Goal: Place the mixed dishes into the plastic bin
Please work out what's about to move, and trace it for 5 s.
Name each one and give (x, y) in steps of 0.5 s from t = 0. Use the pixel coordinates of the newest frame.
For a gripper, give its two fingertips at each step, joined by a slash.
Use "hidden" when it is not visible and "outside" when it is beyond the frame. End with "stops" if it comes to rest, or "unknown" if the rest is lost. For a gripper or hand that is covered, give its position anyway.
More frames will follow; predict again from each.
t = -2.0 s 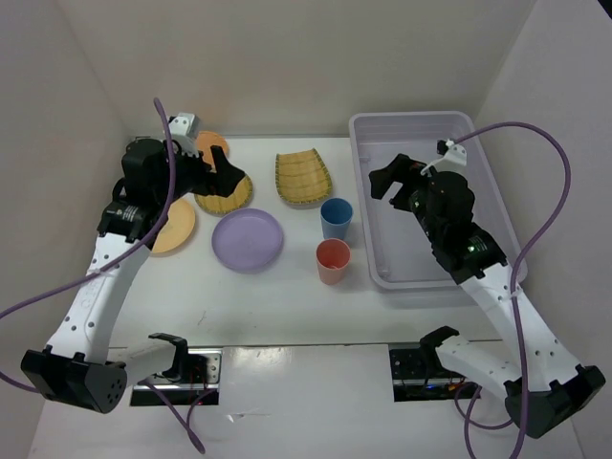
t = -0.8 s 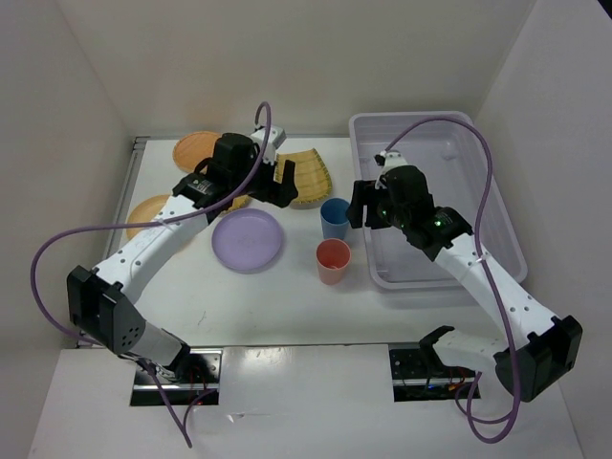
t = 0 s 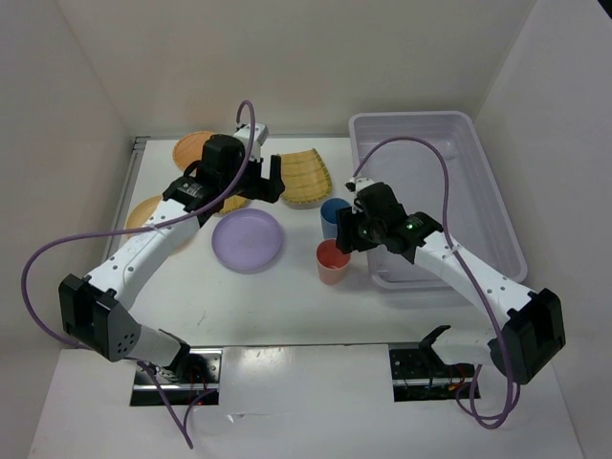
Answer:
pink cup: (333, 261) (331, 261) (319, 261) (356, 168) (411, 119) (402, 134) (381, 150) (380, 154) stops
robot's left gripper: (254, 179)/(284, 187) (248, 180)/(279, 188) (237, 181)/(269, 187) (200, 199)/(231, 192) (207, 204)/(235, 197) (207, 213)/(235, 206) (206, 214)/(234, 207) (202, 215)/(231, 207) (199, 215)/(228, 207) (198, 221)/(227, 213) (200, 226)/(228, 218)
robot's right gripper: (337, 245)/(355, 240) (344, 251)/(346, 250) (335, 255)/(335, 255) (367, 166)/(367, 166) (436, 120)/(436, 120) (418, 137)/(418, 137) (397, 148)/(397, 148) (395, 148)/(396, 148) (392, 153)/(394, 153) (385, 147)/(406, 150) (362, 158)/(381, 159)

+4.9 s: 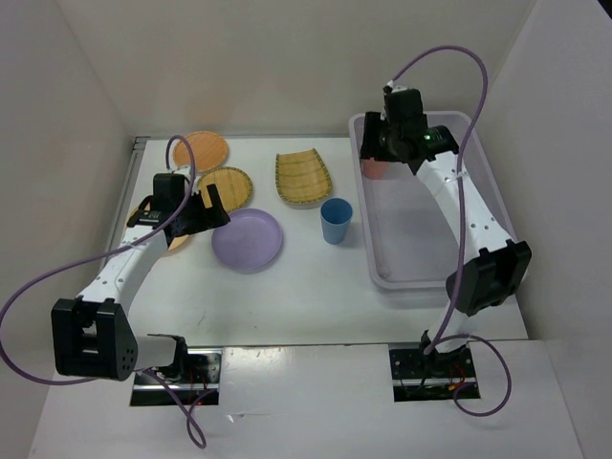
blue cup: (336, 221) (336, 221) (336, 221) (336, 221) (332, 218) (352, 140) (386, 107) (383, 111) (382, 120) (381, 126) (378, 142)
robot's right gripper: (363, 152)/(382, 153) (338, 206)/(355, 206) (340, 204)/(355, 205) (341, 213)/(355, 213) (347, 216)/(347, 216) (355, 136)/(355, 136) (404, 110)/(404, 110) (402, 112)/(402, 112) (399, 120)/(399, 120) (398, 125)/(398, 125) (393, 137)/(398, 138)

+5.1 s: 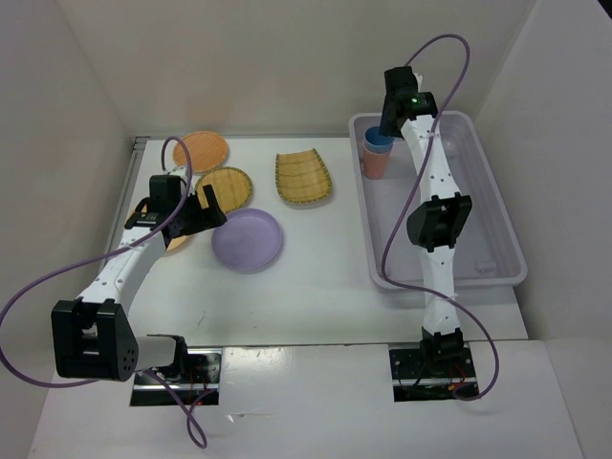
purple plate: (248, 239) (248, 239) (248, 239) (248, 239) (249, 239) (255, 235) (262, 228) (272, 225) (279, 213) (356, 173) (445, 185)
robot's left gripper: (196, 227)/(225, 218) (203, 230)/(230, 222) (196, 246)/(224, 234) (203, 253)/(229, 243) (217, 251)/(224, 248) (218, 237)/(219, 237) (226, 231)/(227, 231) (231, 237)/(231, 237) (214, 233)/(241, 225) (160, 220)/(188, 202) (172, 221)/(198, 204)
robot's right gripper: (390, 135)/(404, 137) (396, 105)/(421, 110) (363, 113)/(395, 114) (330, 182)/(357, 179) (306, 211)/(331, 206) (291, 227)/(314, 222) (284, 231)/(306, 226) (292, 229)/(294, 229) (301, 221)/(303, 221) (398, 171)/(400, 172) (462, 204)/(464, 205)

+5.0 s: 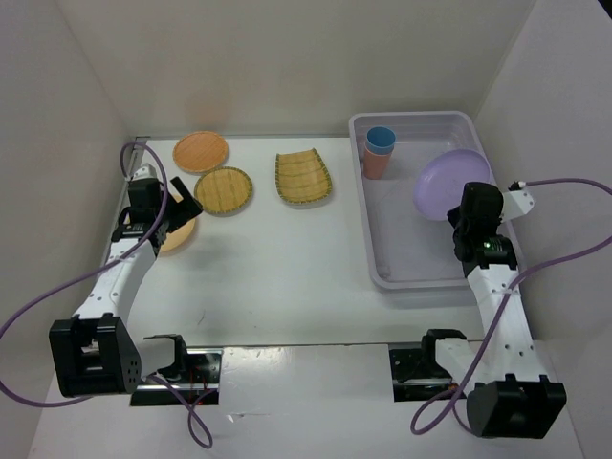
purple plate: (452, 186) (439, 199) (429, 171) (425, 168) stops
yellow plastic plate: (161, 224) (161, 224) (161, 224) (161, 224) (161, 224) (161, 223) (161, 222) (168, 220) (189, 209) (209, 195) (227, 209)
round green-rimmed bamboo plate: (224, 190) (224, 190) (224, 190) (224, 190) (224, 190) (224, 190) (224, 190) (233, 185) (252, 174) stops
robot's left gripper: (173, 221)/(199, 204) (175, 220)/(201, 204) (171, 223)/(196, 206) (162, 227)/(186, 206) (155, 250)/(172, 223) (154, 266)/(165, 236) (159, 266)/(168, 239) (165, 253)/(167, 246) (157, 231)/(157, 231) (180, 215)/(180, 215) (202, 221)/(202, 221)
robot's right gripper: (463, 210)/(464, 212) (450, 218)/(451, 220) (440, 192)/(441, 193) (431, 179)/(442, 197) (440, 151)/(453, 172) (408, 148)/(427, 163) (366, 145)/(389, 152) (329, 157)/(353, 159) (307, 164)/(330, 164) (272, 180)/(291, 177) (250, 203)/(269, 198)

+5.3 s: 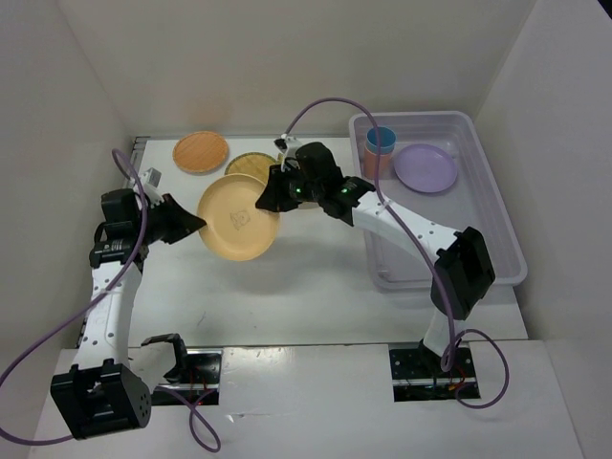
yellow plastic plate: (238, 217) (286, 171) (414, 153) (434, 168) (429, 159) (425, 159) (424, 162) stops
robot's left gripper: (203, 222)/(205, 221) (171, 195)/(197, 185) (174, 197)/(198, 183) (179, 200)/(201, 185) (180, 202)/(202, 187) (182, 200)/(203, 185) (196, 194)/(218, 182) (216, 194)/(240, 186) (221, 201)/(238, 184) (234, 192)/(240, 178) (237, 189)/(237, 189)
robot's right gripper: (257, 205)/(260, 204) (289, 182)/(293, 181) (466, 149)/(469, 153) (454, 180)/(456, 183) (448, 163)/(450, 166) (436, 155)/(448, 171) (448, 156)/(466, 178) (421, 155)/(445, 171) (409, 160)/(432, 172) (404, 162)/(427, 174) (399, 161)/(421, 172)

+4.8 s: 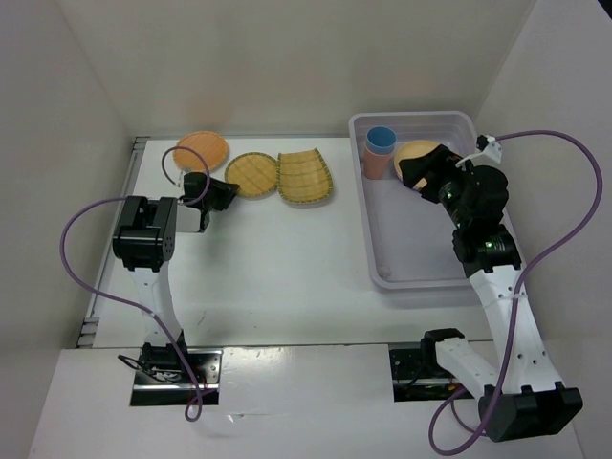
round green-rimmed bamboo plate: (252, 174) (235, 167) (234, 165) (261, 172) (271, 187) (290, 176) (368, 158) (438, 161) (440, 165) (431, 163) (423, 161)
robot's left gripper: (235, 192)/(238, 185) (235, 191)/(235, 191) (196, 151)/(196, 151) (231, 170)/(231, 170) (241, 180)/(241, 180) (231, 182)/(241, 177) (179, 186)/(191, 167) (172, 176)/(184, 156) (176, 182)/(188, 162) stops
robot's right gripper: (402, 161)/(425, 172) (394, 164)/(416, 174) (362, 164)/(382, 169) (310, 171)/(324, 167) (295, 184)/(300, 182) (300, 180)/(300, 180) (388, 160)/(388, 160) (463, 182)/(463, 182) (450, 176)/(450, 176) (437, 174)/(437, 174) (431, 155)/(437, 173)

